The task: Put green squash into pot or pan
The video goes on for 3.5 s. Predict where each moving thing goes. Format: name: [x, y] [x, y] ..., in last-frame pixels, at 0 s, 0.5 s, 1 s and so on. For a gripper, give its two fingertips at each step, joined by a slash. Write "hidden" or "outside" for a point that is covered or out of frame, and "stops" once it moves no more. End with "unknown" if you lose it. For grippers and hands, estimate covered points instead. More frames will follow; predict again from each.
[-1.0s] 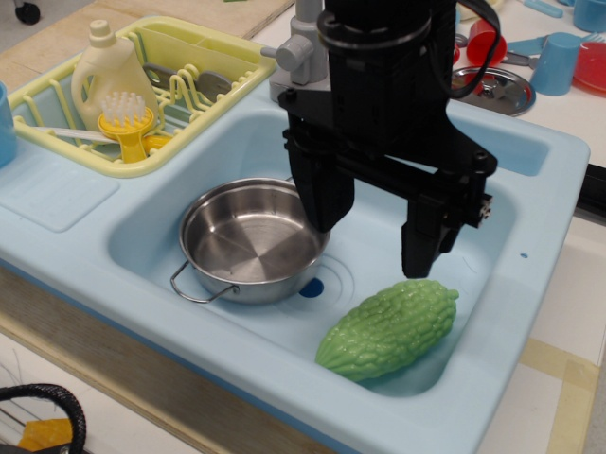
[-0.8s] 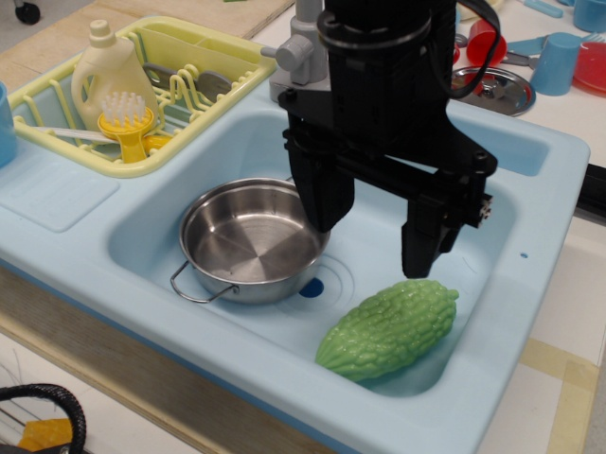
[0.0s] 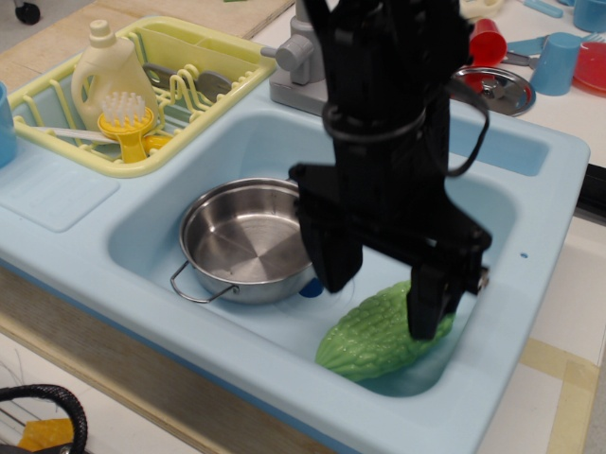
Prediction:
green bumpy squash: [388, 330] [391, 330] [405, 327] [417, 300] [392, 214] [310, 183] [259, 225] [260, 224]
black robot gripper: [334, 289]/[422, 338] [336, 338]/[416, 383] [342, 359]/[411, 394] [352, 350]/[408, 377] [315, 264]/[381, 296] [245, 223]/[308, 245] [190, 218]/[258, 235] [186, 218]/[266, 237]

